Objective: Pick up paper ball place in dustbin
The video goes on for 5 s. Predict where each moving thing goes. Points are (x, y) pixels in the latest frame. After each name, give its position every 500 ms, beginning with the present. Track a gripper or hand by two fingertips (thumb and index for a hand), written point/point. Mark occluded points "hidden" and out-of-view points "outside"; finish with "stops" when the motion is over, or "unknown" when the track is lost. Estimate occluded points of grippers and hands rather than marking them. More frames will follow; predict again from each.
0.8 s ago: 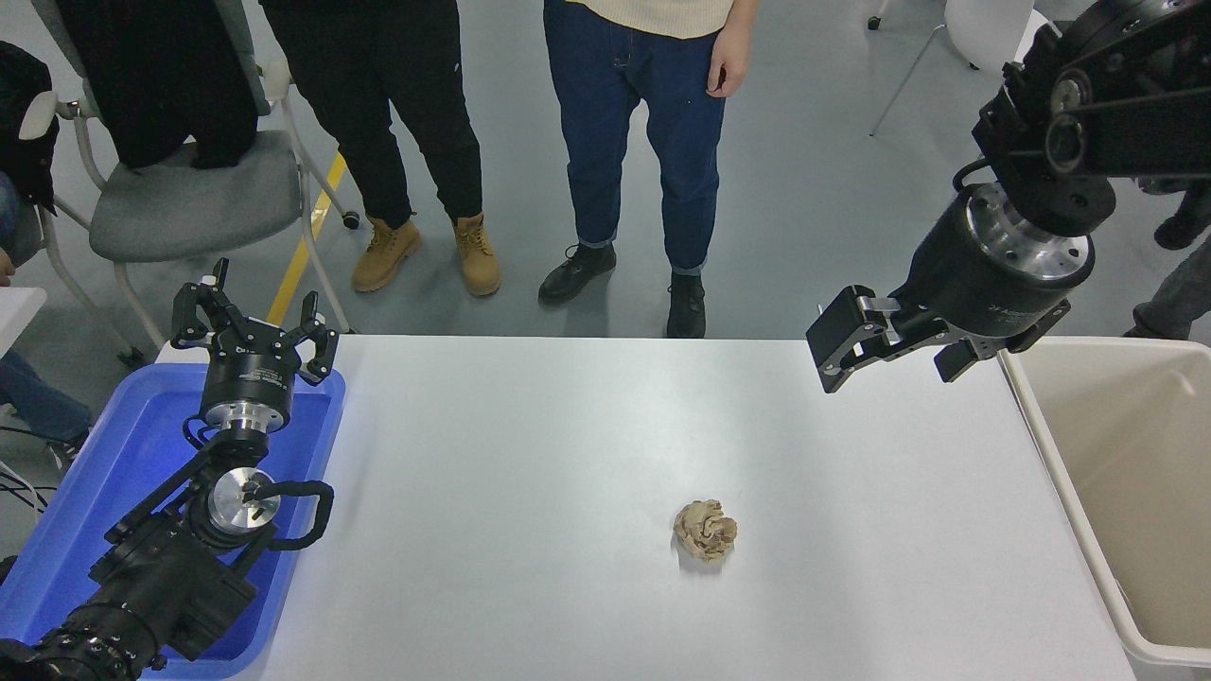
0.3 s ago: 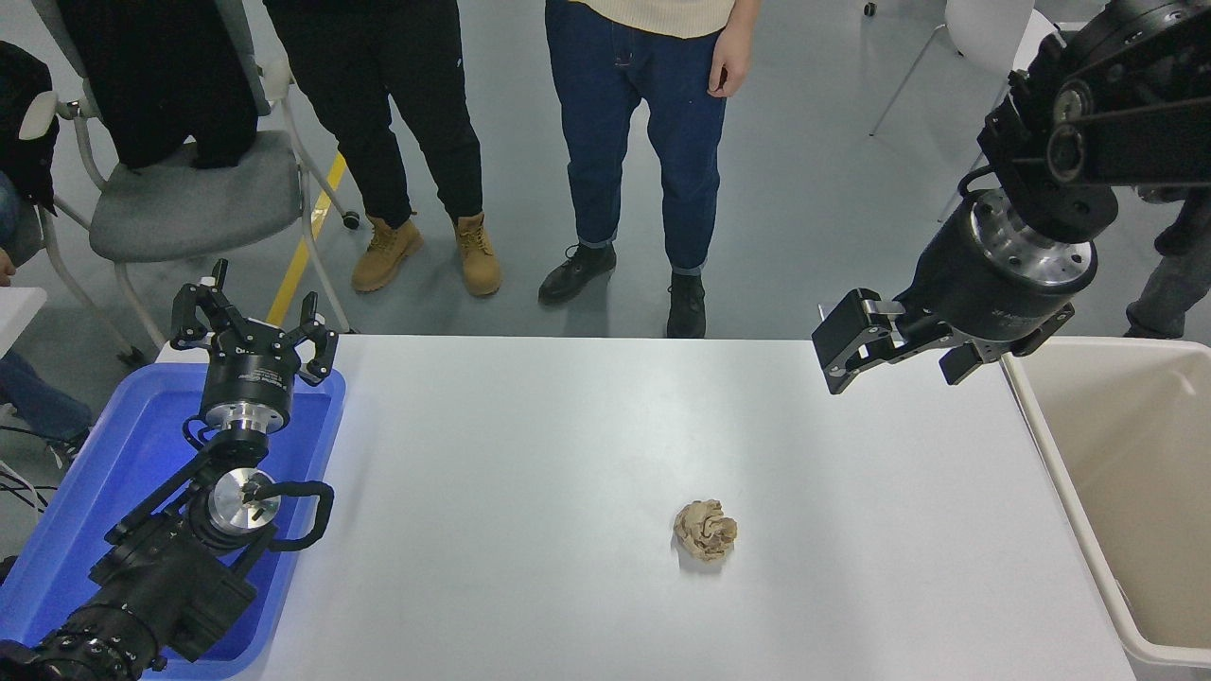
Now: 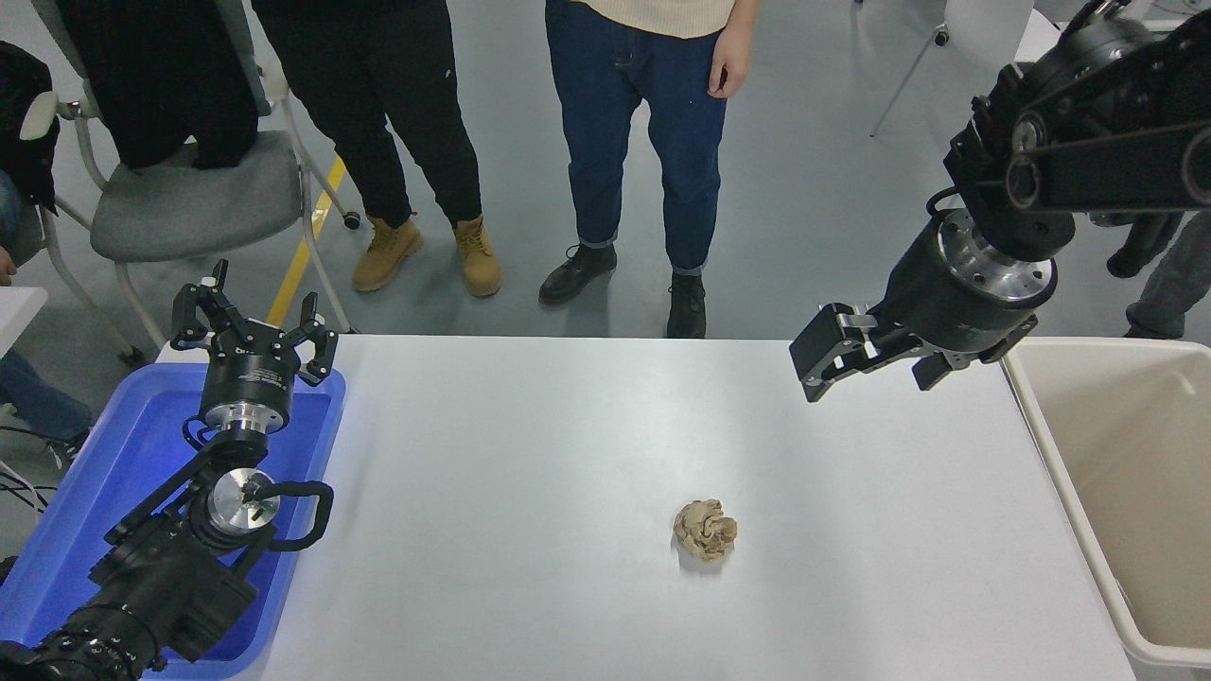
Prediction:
crumpled brown paper ball: (706, 532) (706, 532) (706, 532) (706, 532) (706, 532) (706, 532) (706, 532) (706, 532) (704, 535) (710, 511) (779, 432)
green pepper: hidden (295, 0) (325, 9) (350, 9) (384, 8) (448, 1) (490, 0) (505, 2) (501, 4) (504, 3) (511, 4)
left hand of person in black: outside (290, 0)/(307, 13) (308, 7)/(329, 39) (339, 7)/(355, 37) (380, 5)/(393, 32) (448, 3)/(466, 24) (487, 2)/(504, 21) (502, 6)/(521, 26) stops
right hand of person in black: outside (318, 0)/(307, 15) (333, 30)/(342, 43) (367, 19)/(367, 38) (409, 9)/(401, 35) (471, 7)/(463, 33) (510, 3)/(502, 26) (528, 4)/(520, 28) (525, 2)/(517, 23) (529, 2)/(520, 21) (542, 3)/(533, 20)
robot's right gripper: (819, 387)/(922, 377) (736, 405)/(822, 393) (698, 460)/(773, 453) (698, 483)/(767, 478) (697, 493)/(765, 492) (688, 500)/(755, 503) (678, 510)/(745, 516) (679, 516)/(742, 523) (701, 529)/(713, 530) (704, 519)/(704, 519) (781, 425)/(781, 425)

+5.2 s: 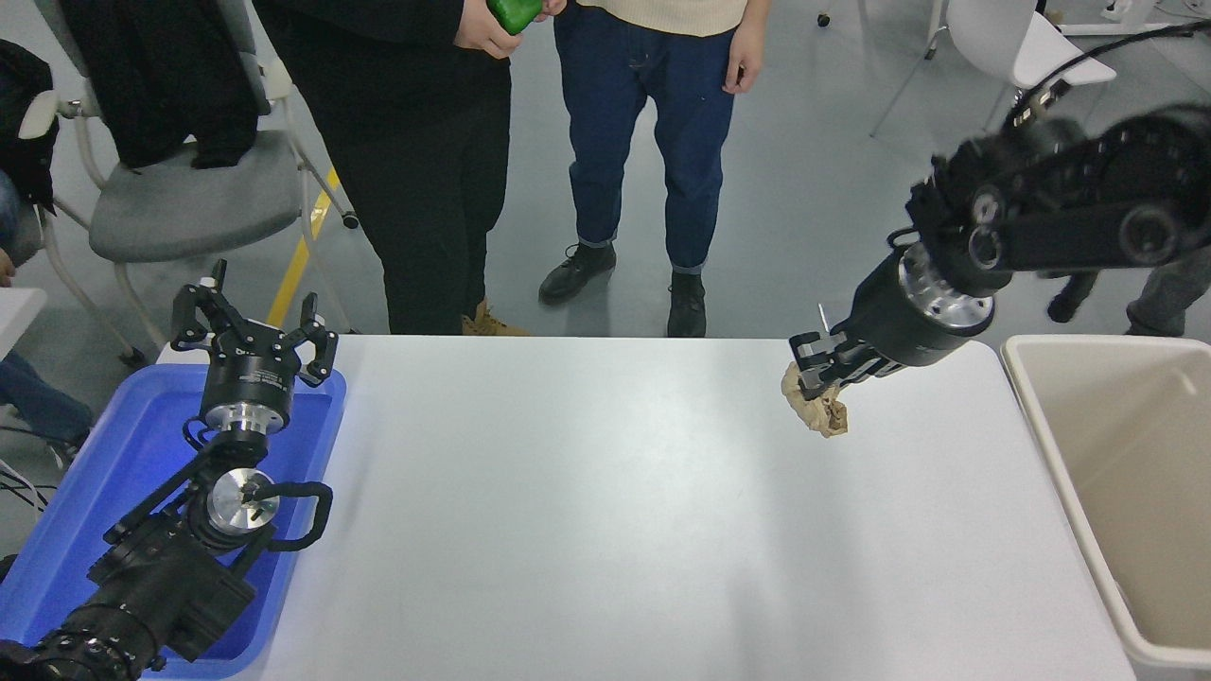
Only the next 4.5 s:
crumpled brown paper ball: (815, 397) (927, 353) hidden hidden hidden (1190, 503) (1152, 515) hidden hidden hidden
green pepper: (515, 6) (513, 8) (518, 13) (549, 15) (572, 9) (536, 6) (511, 22) (510, 34) stops
left hand of person in black: (503, 15)/(522, 40) (506, 14)/(529, 40) (517, 8)/(534, 45) (558, 12)/(557, 48) (548, 40)/(538, 66) (488, 57)/(490, 95) (517, 8)/(529, 54) (519, 28)/(524, 69) stops
right hand of person in black: (549, 4)/(539, 21) (542, 5)/(534, 27) (546, 5)/(541, 27) (552, 4)/(551, 25) outside (556, 4)/(546, 22) (531, 13)/(530, 41) (528, 11)/(531, 44) (531, 9)/(536, 44) (536, 8)/(541, 42)
left hand of person in jeans: outside outside outside outside outside (617, 15)/(611, 25) outside outside (656, 37)/(645, 45) (694, 70)/(679, 76)
right hand of person in jeans: (729, 83)/(736, 93) (734, 81)/(741, 90) (743, 78)/(750, 87) (768, 83)/(775, 93) (789, 87)/(796, 97) (793, 61)/(799, 73) (787, 19)/(793, 35) (780, 25)/(787, 39) (808, 54)/(817, 65) (844, 81)/(853, 91)
robot's right gripper: (818, 384)/(818, 384) (910, 322)/(910, 322) (1181, 323)/(1181, 323) outside outside (1197, 503)/(1204, 506) (1127, 478)/(1201, 527) (1069, 361)/(1093, 425) (963, 259)/(917, 322) (911, 267)/(849, 317)

